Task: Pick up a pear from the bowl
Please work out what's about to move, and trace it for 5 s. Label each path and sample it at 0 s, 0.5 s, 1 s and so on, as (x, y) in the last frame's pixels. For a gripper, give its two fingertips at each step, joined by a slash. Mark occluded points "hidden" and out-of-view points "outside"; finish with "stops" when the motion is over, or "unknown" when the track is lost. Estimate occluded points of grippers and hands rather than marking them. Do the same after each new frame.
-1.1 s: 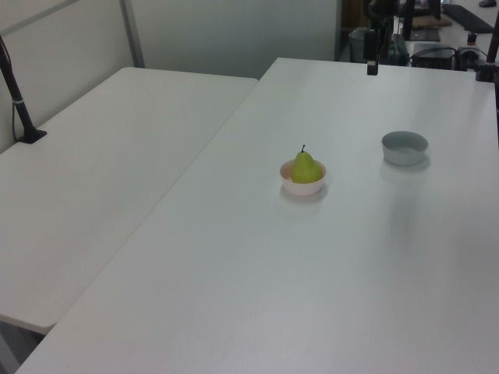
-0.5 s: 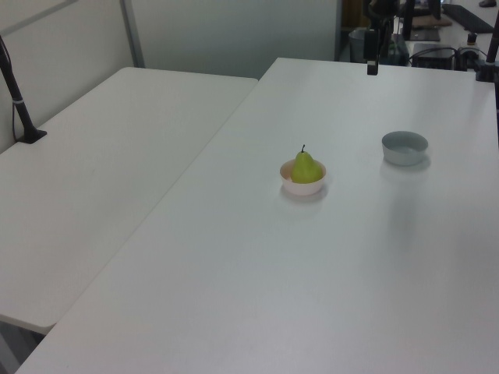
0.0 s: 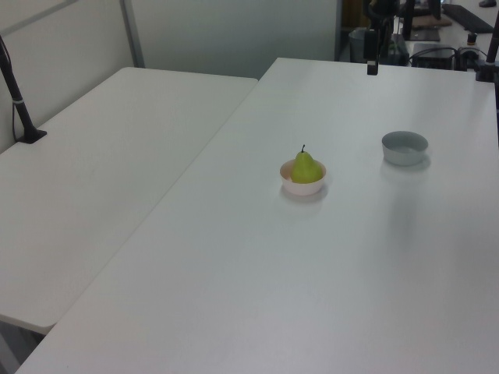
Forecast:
green pear: (306, 169) (306, 169) (306, 169) (306, 169) (306, 169) (306, 169) (306, 169) (306, 169) (304, 167) (302, 155) (309, 133)
gripper: (383, 57)/(372, 74) (376, 58)/(366, 74) (353, 80)/(343, 97) (330, 110)/(321, 128) (315, 144)/(308, 163) (310, 152)/(304, 169) (308, 160)/(303, 177) (307, 163)/(302, 179) (306, 163)/(302, 178) (304, 148)/(299, 163) (311, 126)/(305, 140)

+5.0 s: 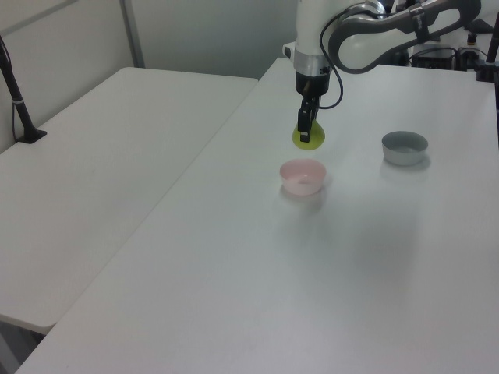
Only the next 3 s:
green pear: (308, 135) (324, 111) (320, 120) (319, 130) stops
gripper: (311, 127)/(305, 141) (326, 105)/(319, 118) (324, 112)/(317, 124) (323, 123)/(315, 135) (324, 116)/(313, 132) (327, 89)/(316, 106) (346, 69)/(335, 88)

